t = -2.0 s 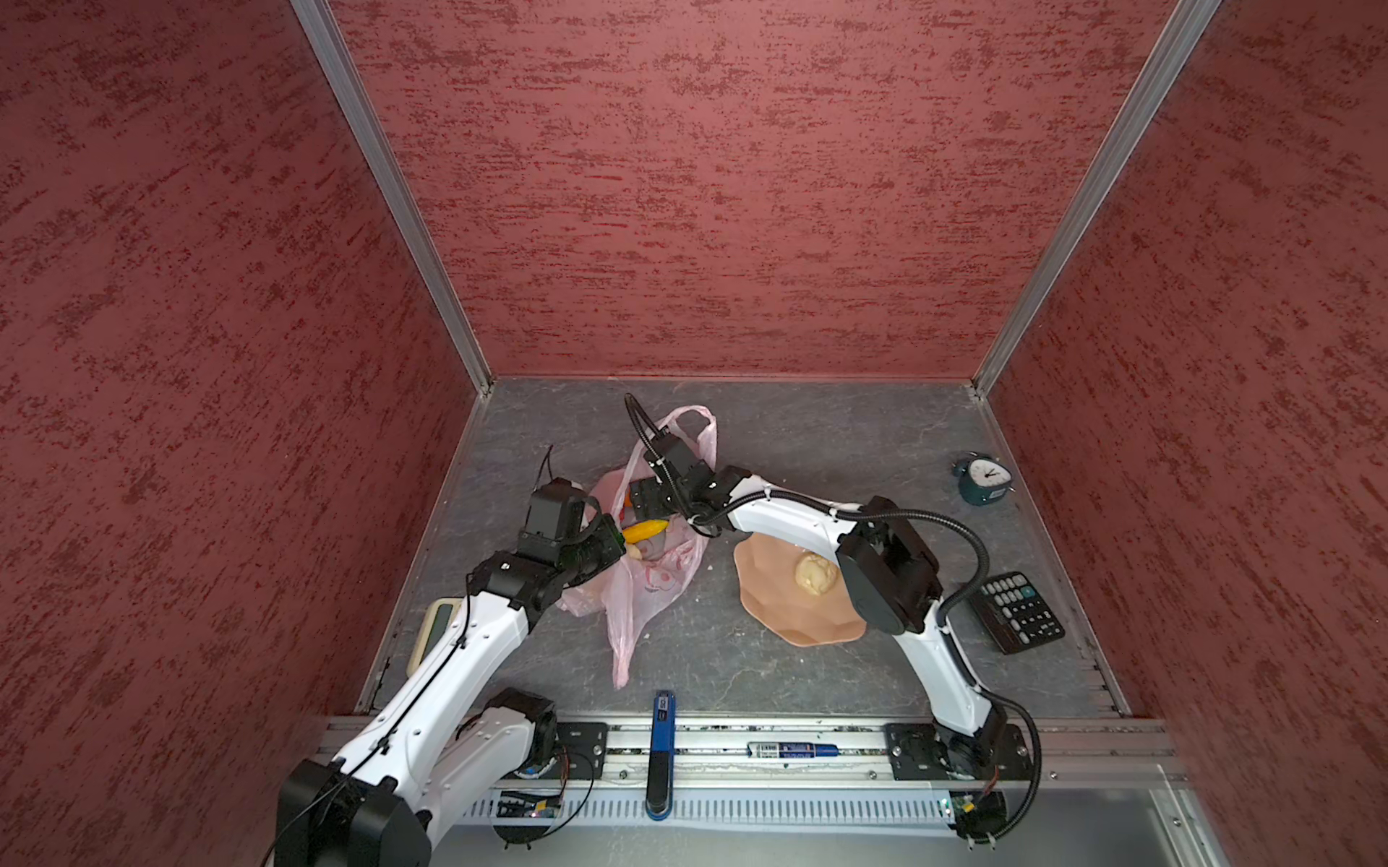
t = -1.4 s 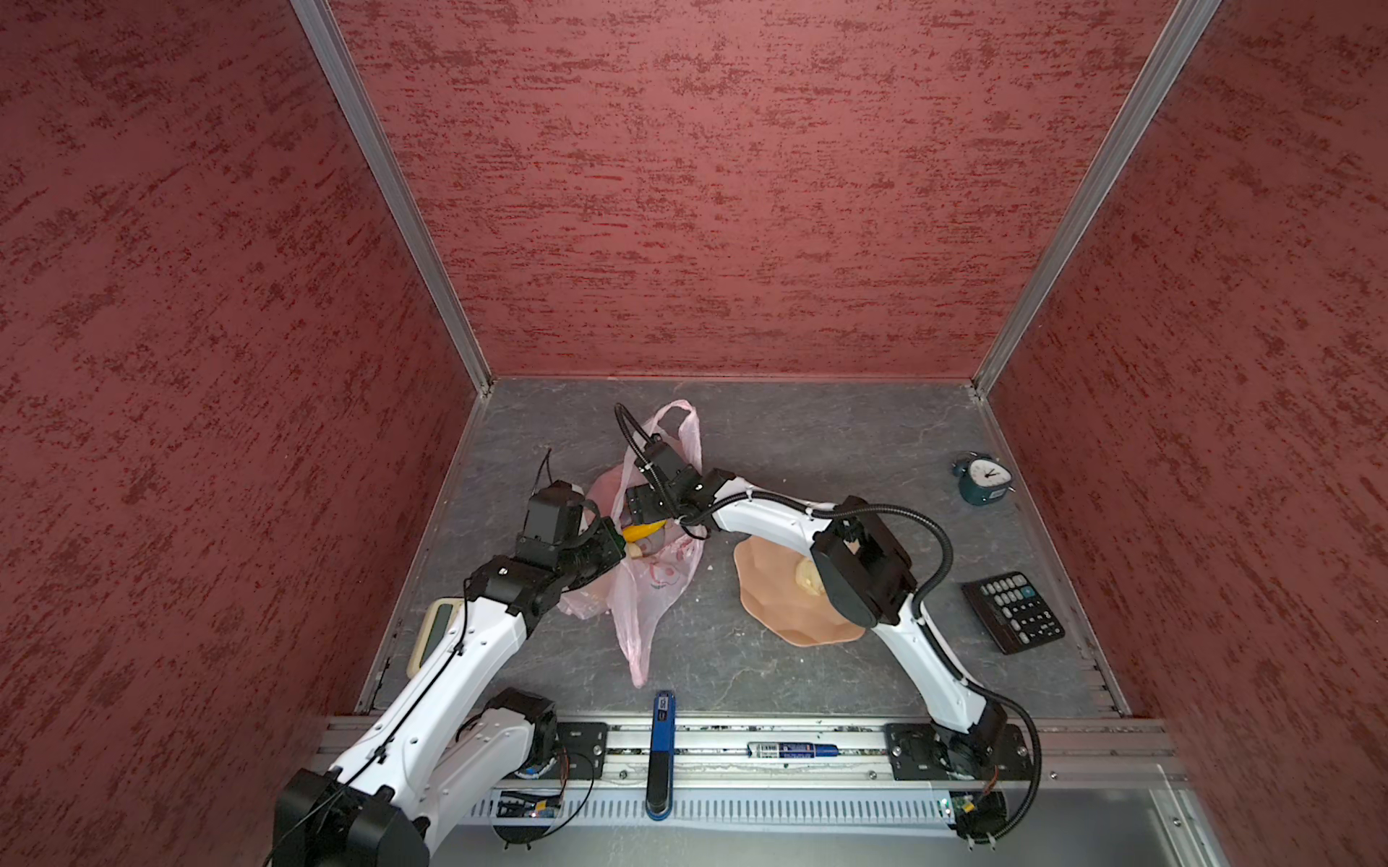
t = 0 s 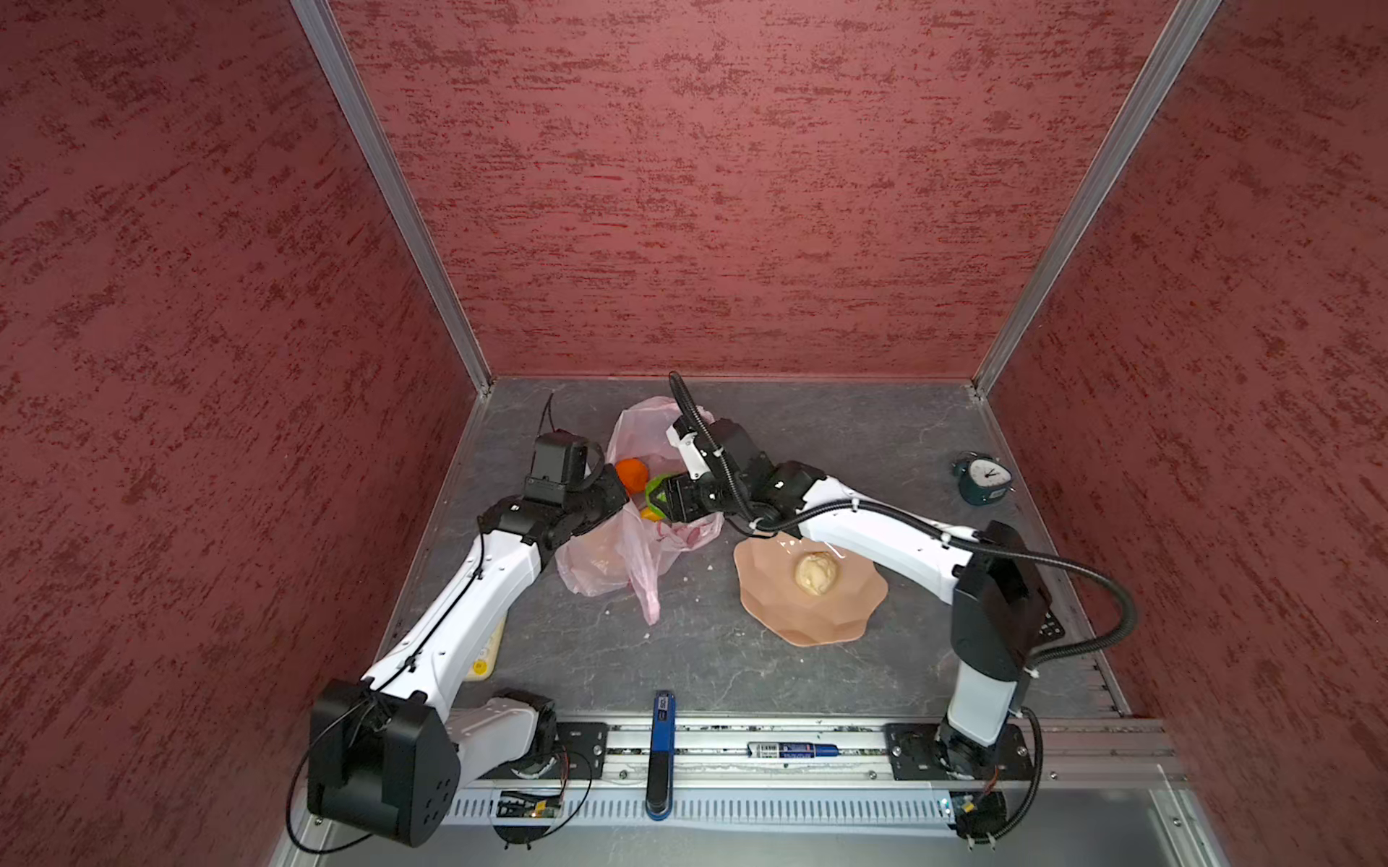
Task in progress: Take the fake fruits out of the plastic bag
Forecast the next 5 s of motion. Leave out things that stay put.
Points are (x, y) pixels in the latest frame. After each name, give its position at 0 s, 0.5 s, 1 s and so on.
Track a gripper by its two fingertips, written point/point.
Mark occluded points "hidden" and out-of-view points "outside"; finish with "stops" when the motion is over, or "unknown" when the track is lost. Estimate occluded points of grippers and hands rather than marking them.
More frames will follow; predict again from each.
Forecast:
pink plastic bag: (642, 509) (646, 504) (646, 509) (646, 512) (646, 512) (648, 519) (647, 528) (645, 538) stops
green fruit: (659, 496) (707, 479) hidden hidden hidden (792, 555) stops
yellow banana: (653, 514) (653, 510) (648, 512) (648, 512) (648, 512) (648, 513) (642, 520) (638, 529) stops
robot's left gripper: (621, 490)/(622, 490) (619, 489)/(619, 489) (615, 506)/(615, 506) (613, 508)/(613, 508) (612, 509)/(613, 509) (614, 518)/(614, 518) (616, 520)/(616, 519) (604, 536)/(605, 536) (610, 538)/(611, 538) (623, 531)/(624, 531) (628, 528)/(629, 528)
robot's right gripper: (652, 497)/(679, 487) (727, 503)/(758, 493) (770, 533)/(800, 527) (774, 555)/(804, 547) (767, 558)/(810, 546) (758, 488)/(792, 482) (641, 521)/(667, 509) (614, 534)/(639, 523) (605, 520)/(643, 513) (601, 506)/(641, 504) (598, 503)/(636, 503)

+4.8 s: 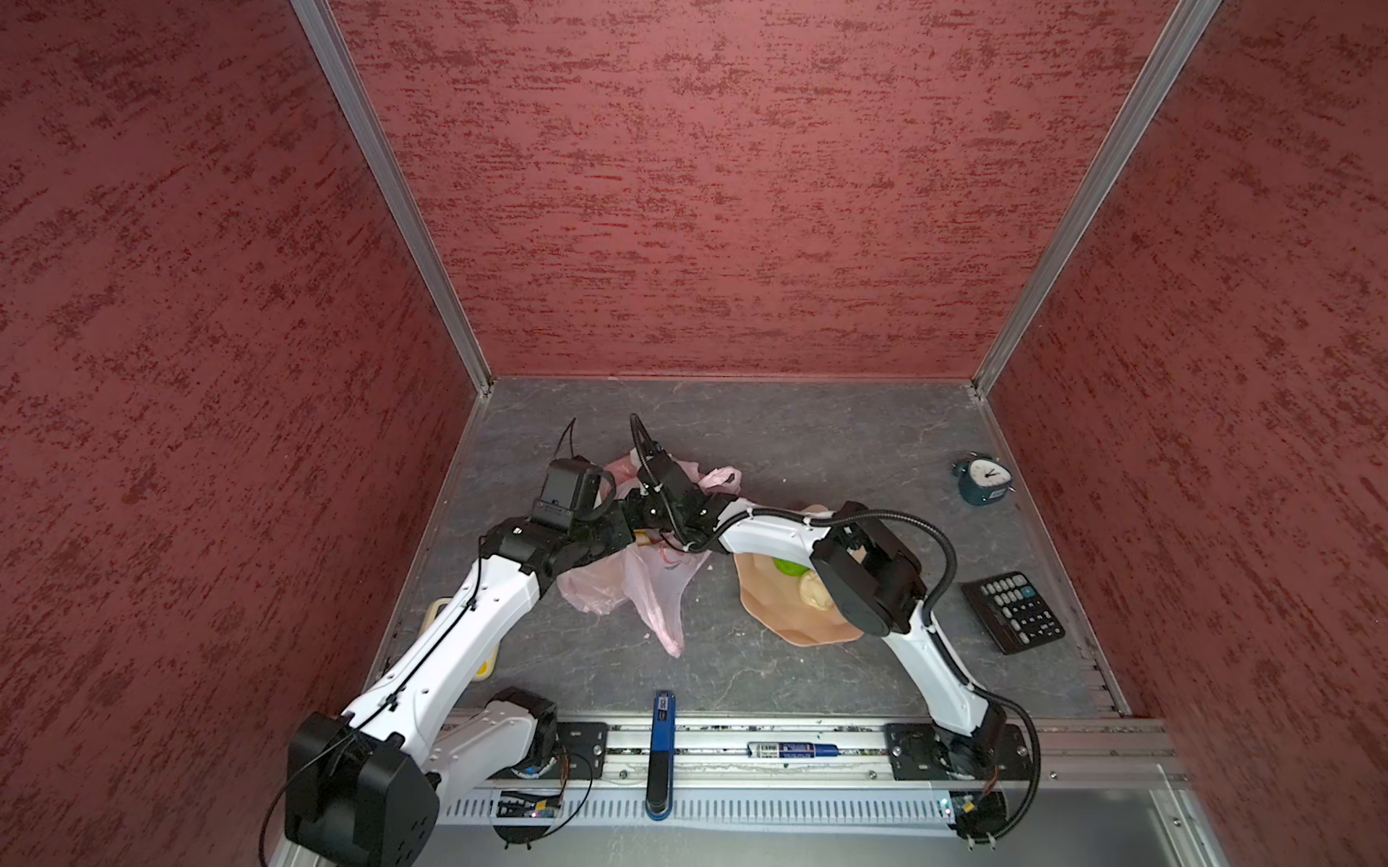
robot's left gripper: (628, 528)/(629, 528) (609, 546)/(609, 545) (594, 548)/(594, 548) (602, 544)/(603, 543) (608, 537)/(608, 537) (609, 531)/(609, 531) (609, 529)/(610, 529) (608, 528)/(609, 528) (618, 522)/(618, 522) (622, 524)/(623, 524) (642, 521)/(643, 521)
robot's right gripper: (599, 502)/(637, 502) (595, 500)/(632, 501) (591, 501)/(627, 503) (581, 494)/(616, 496) (576, 499)/(609, 500) (569, 512)/(602, 511) (579, 521)/(598, 519) (605, 522)/(614, 522) (636, 515)/(642, 515) (626, 508)/(643, 510) (606, 496)/(632, 499)

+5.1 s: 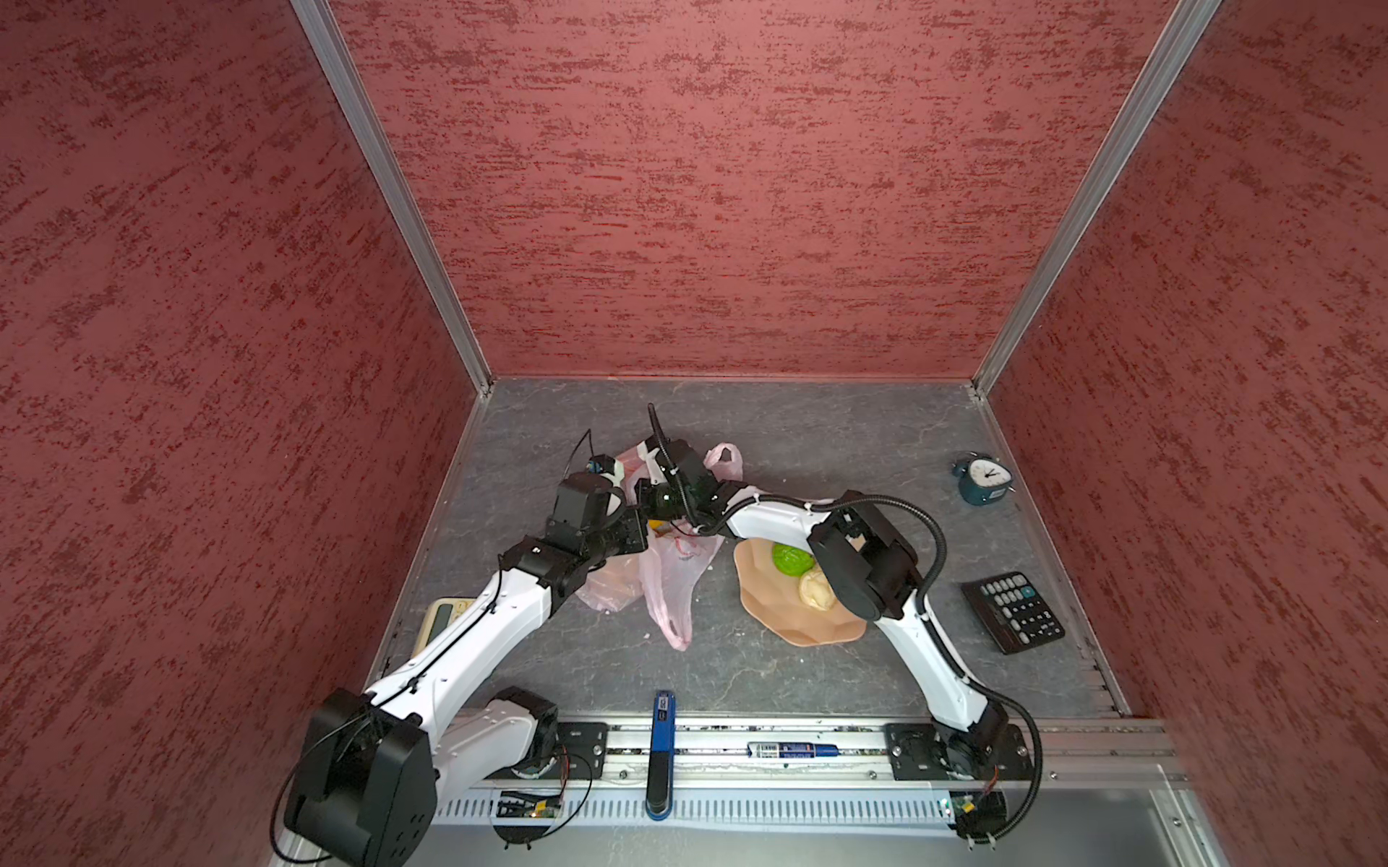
pink plastic bag: (655, 540) (655, 537) (654, 537) (651, 544) (654, 546) (651, 534) (659, 475) (671, 480) (668, 492) (670, 494) (669, 507)
yellow banana: (655, 525) (654, 521) (652, 520) (651, 529) (652, 529) (665, 515) (690, 481) hidden (668, 475) (666, 479) (655, 483)
orange fruit: hidden hidden hidden hidden hidden (640, 494) (666, 446) hidden hidden hidden hidden
red fruit: hidden hidden hidden (633, 520) (635, 520) hidden hidden (666, 451) (662, 462) hidden hidden
robot's left gripper: (646, 518)/(646, 518) (651, 513)/(651, 513) (632, 514)/(632, 514) (626, 527)/(627, 527) (627, 529)/(627, 528) (623, 501)/(623, 501) (641, 418)/(642, 418) (627, 498)/(657, 482) (616, 527)/(653, 504) (636, 498)/(643, 493) (621, 521)/(625, 518)
robot's right gripper: (605, 497)/(634, 501) (602, 492)/(629, 496) (612, 494)/(628, 496) (629, 501)/(643, 502) (639, 502)/(652, 503) (652, 489)/(667, 489) (661, 441)/(679, 440) (653, 477)/(671, 475) (643, 509)/(659, 507) (638, 511)/(654, 510) (651, 503)/(675, 500)

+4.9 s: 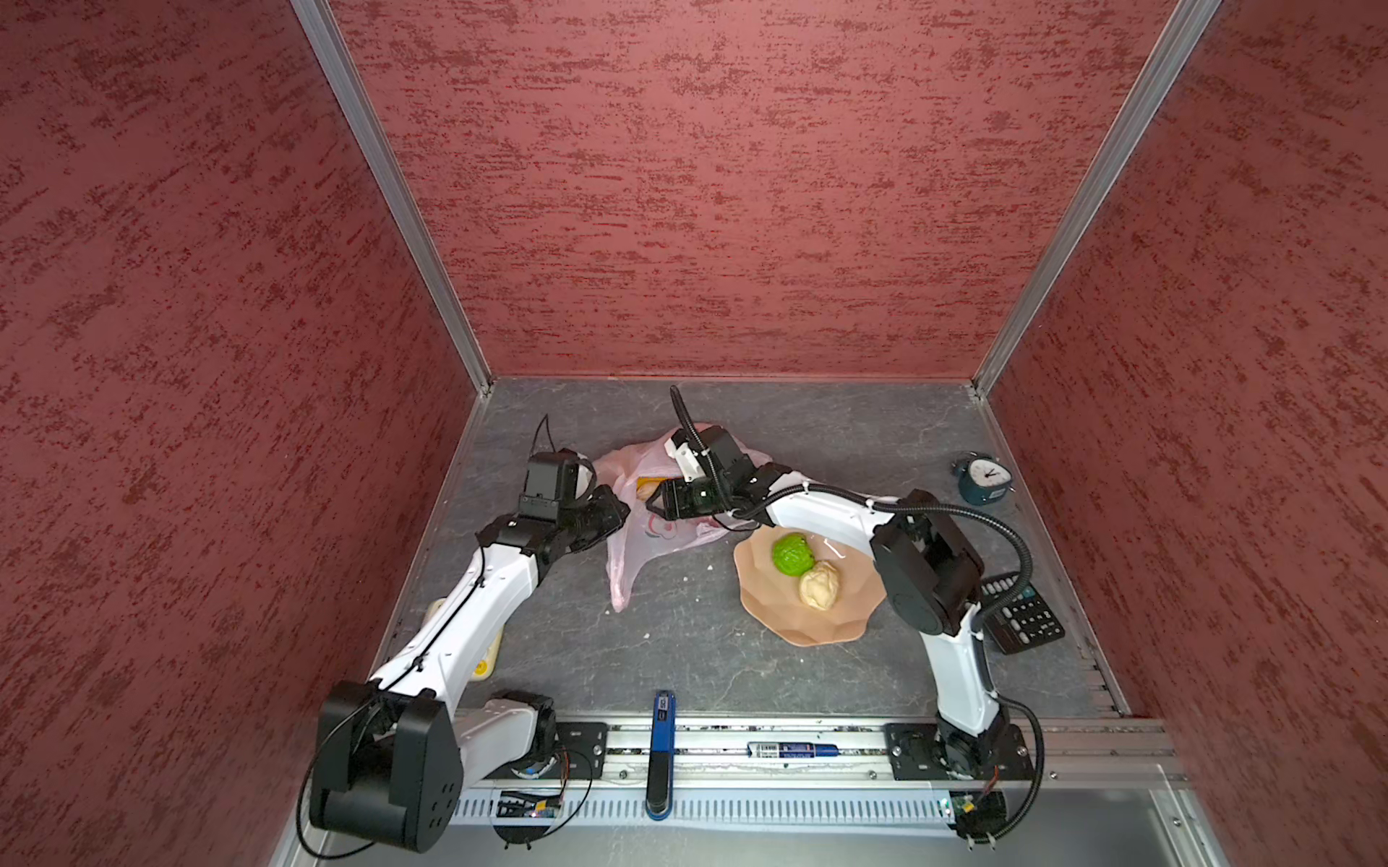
beige round fruit: hidden (646, 507) (644, 512) hidden hidden (646, 503) (697, 523) (766, 517) (799, 524) (833, 531) (831, 542)
robot's left gripper: (624, 512)/(629, 509) (619, 541)/(624, 538) (622, 553)/(627, 550) (626, 550)/(631, 546) (626, 551)/(630, 548) (620, 534)/(624, 531) (628, 502)/(631, 500) (630, 509)/(634, 506) stops
robot's right gripper: (648, 504)/(670, 502) (643, 486)/(672, 483) (636, 509)/(670, 503) (629, 515)/(664, 508) (634, 516)/(660, 511) (638, 501)/(664, 496) (685, 525)/(712, 518) (769, 505)/(801, 503) (825, 503)/(859, 498) (828, 524)/(861, 518) (817, 542)/(850, 537)

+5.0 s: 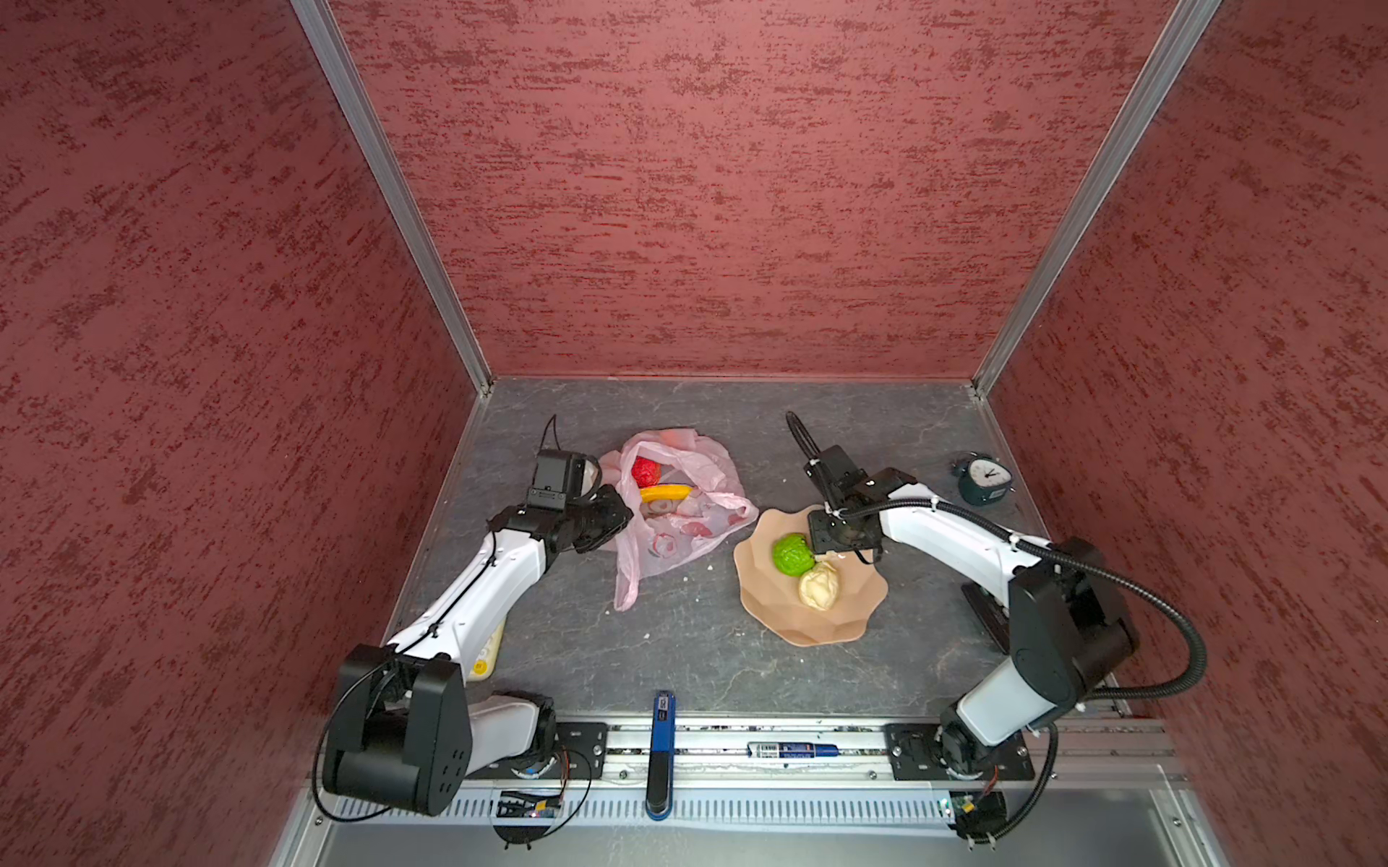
robot's left gripper: (628, 516)/(632, 513) (628, 516)/(632, 513) (625, 524)/(629, 521) (628, 540)/(632, 538) (631, 546)/(635, 544) (636, 553)/(640, 550) (644, 545)/(647, 543) (645, 546)/(648, 543) (620, 525)/(624, 523) (605, 530)/(609, 527) (602, 531)/(606, 528)
robot's right gripper: (817, 542)/(850, 537) (809, 544)/(850, 541) (811, 517)/(855, 517) (689, 495)/(723, 485) (649, 534)/(671, 525) (627, 508)/(662, 501) (621, 490)/(662, 486) (605, 476)/(644, 468) (621, 499)/(656, 488) (650, 482)/(686, 460) (668, 490)/(705, 458)

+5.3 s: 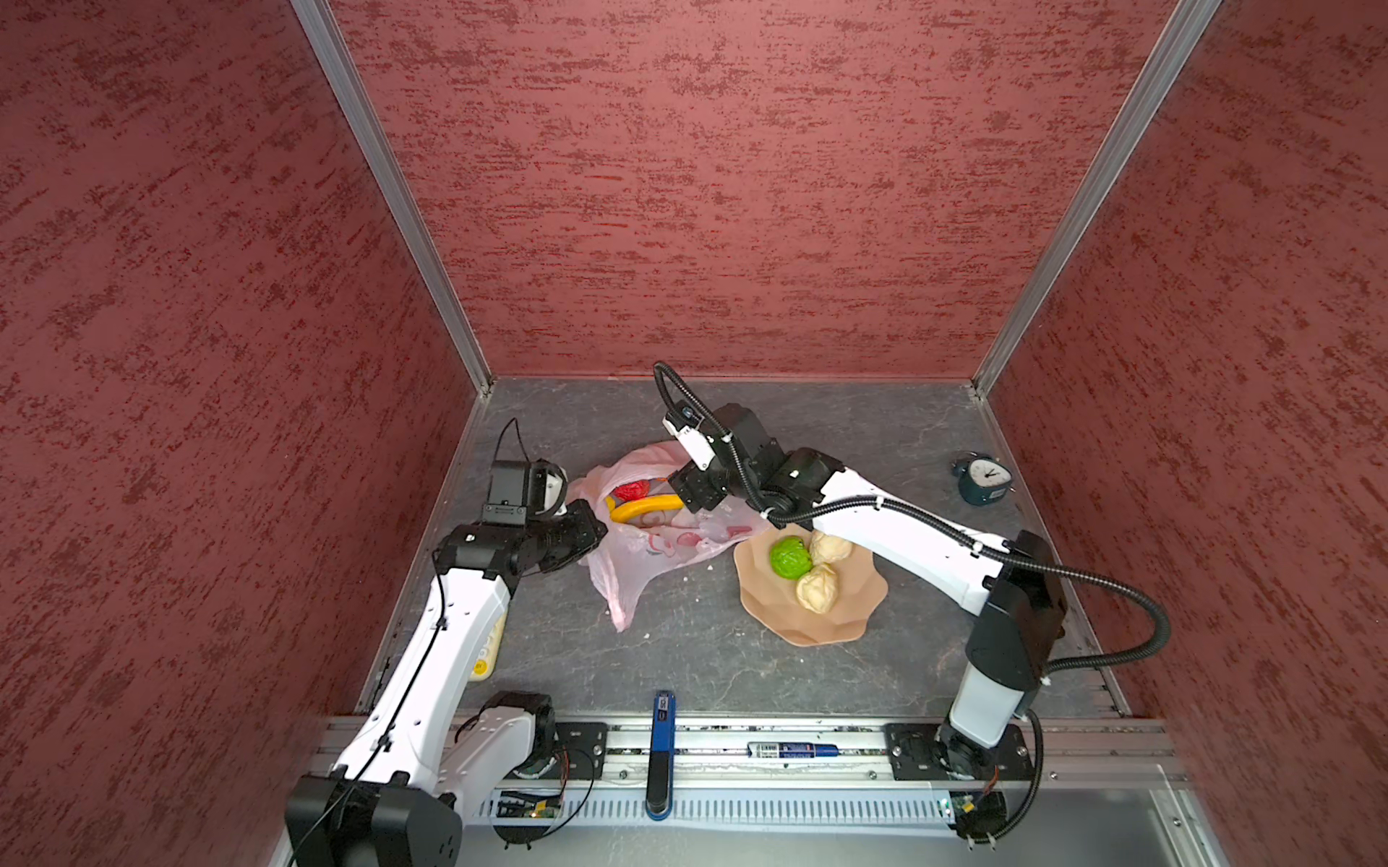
pink plastic bag: (659, 525) (657, 525) (651, 512) (661, 474) (656, 534) (651, 534) (652, 486) (656, 447) (660, 468) (663, 498) (662, 496)
yellow banana: (644, 507) (640, 507) (655, 501) (660, 479) (653, 499) (646, 503) hidden (640, 449) hidden hidden hidden
orange fruit: hidden hidden (655, 464) (696, 449) hidden hidden hidden (681, 453) hidden hidden hidden
red fruit: (631, 492) (631, 492) (633, 483) (659, 449) hidden hidden (659, 477) (661, 441) hidden hidden hidden
yellow lemon: hidden hidden hidden (620, 455) hidden hidden hidden (629, 425) hidden hidden hidden
robot's left gripper: (602, 531)/(606, 528) (602, 531)/(606, 529) (597, 520)/(601, 517) (591, 458)/(594, 456) (588, 546)/(597, 538) (584, 569)/(618, 546) (600, 469)/(607, 465) (611, 391)/(616, 388) (601, 535)/(606, 531) (608, 537)/(612, 533) (606, 553)/(631, 534)
robot's right gripper: (671, 480)/(707, 446) (668, 491)/(696, 451) (659, 422)/(665, 416) (671, 399)/(673, 397) (666, 498)/(668, 495) (657, 496)/(659, 493) (652, 466)/(654, 464) (668, 363)/(670, 362) (687, 469)/(696, 461) (686, 491)/(711, 467) (684, 528)/(705, 511)

